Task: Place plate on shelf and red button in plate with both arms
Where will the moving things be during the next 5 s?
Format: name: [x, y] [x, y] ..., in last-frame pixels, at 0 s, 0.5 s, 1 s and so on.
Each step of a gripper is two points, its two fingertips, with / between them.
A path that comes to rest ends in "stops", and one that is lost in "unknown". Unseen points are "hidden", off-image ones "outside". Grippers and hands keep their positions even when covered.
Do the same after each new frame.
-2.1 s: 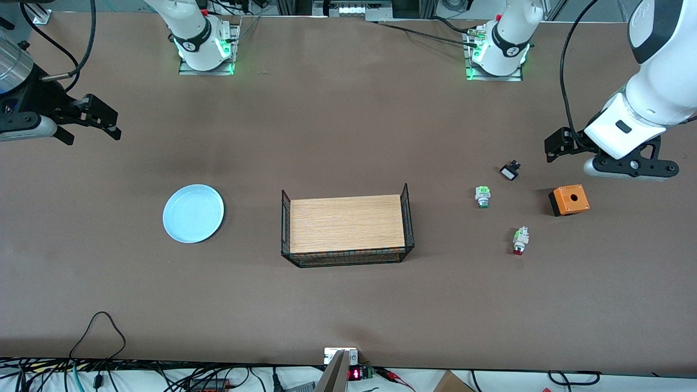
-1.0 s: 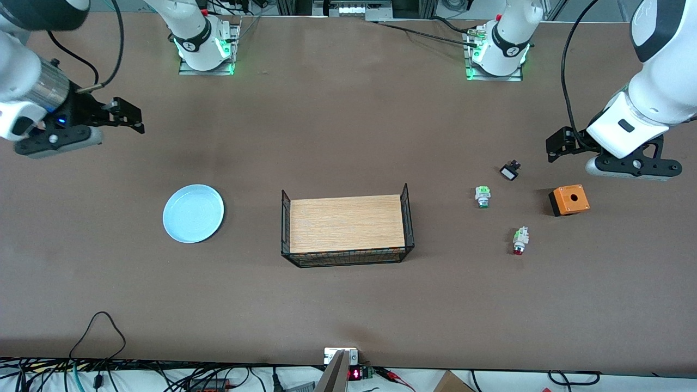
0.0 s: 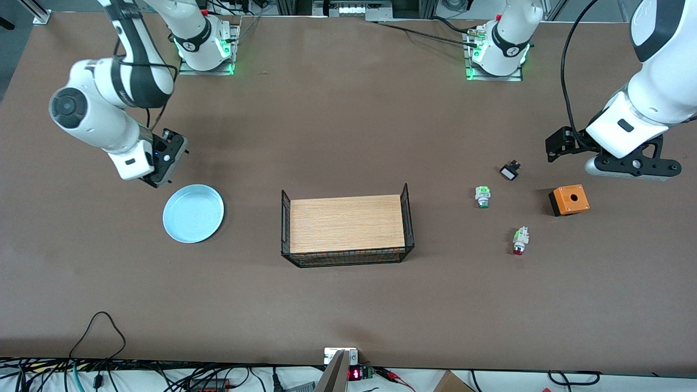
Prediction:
light blue plate: [194, 213] [194, 213] [194, 213] [194, 217] [194, 224] [194, 233] [205, 244] [234, 241] [284, 217] [319, 201] [329, 203]
robot's right gripper: [168, 181]/[184, 154] [188, 195]/[201, 170] [196, 197]/[206, 177] [202, 193]/[204, 188] [201, 194]/[202, 193] [202, 205]/[202, 204] [207, 213]/[208, 212] [233, 208]/[234, 206] [284, 182]/[284, 181] [321, 165]/[321, 164] [338, 176]/[338, 175]

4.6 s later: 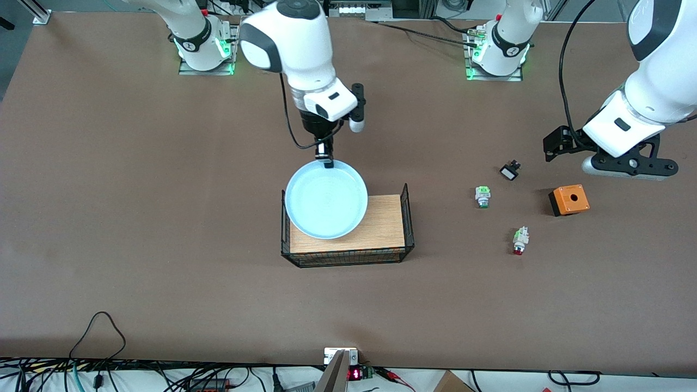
red push button: [521, 241] [521, 241] [521, 241] [521, 241] [521, 241] [521, 241] [521, 241] [522, 238] [524, 235] hidden [344, 192]
robot's left gripper: [548, 158]/[591, 162] [547, 158]/[591, 162] [547, 158]/[591, 162] [545, 158]/[586, 161] [524, 210]/[559, 214] [514, 234]/[543, 240] [510, 234]/[529, 239] [520, 240]/[530, 243] [505, 211]/[517, 217] [413, 167]/[426, 172] [339, 186]/[351, 190]
robot's right gripper: [329, 167]/[329, 166] [338, 179]/[338, 178] [338, 183]/[340, 176] [320, 185]/[331, 161] [230, 190]/[261, 165] [144, 188]/[184, 170] [109, 153]/[151, 147] [98, 138]/[140, 136] [84, 135]/[125, 136] [74, 130]/[117, 132] [68, 128]/[111, 130]

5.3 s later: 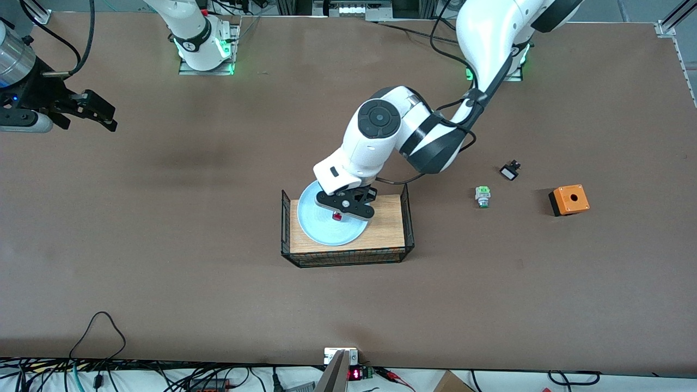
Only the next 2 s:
robot's left gripper: [335, 198]/[346, 202] [331, 199]/[350, 204] [359, 181]/[396, 189] [459, 181]/[500, 190] [535, 182]/[579, 190]
robot's right gripper: [70, 126]/[113, 128] [70, 126]/[113, 128] [67, 129]/[110, 131] [60, 144]/[104, 146] [62, 146]/[105, 148]

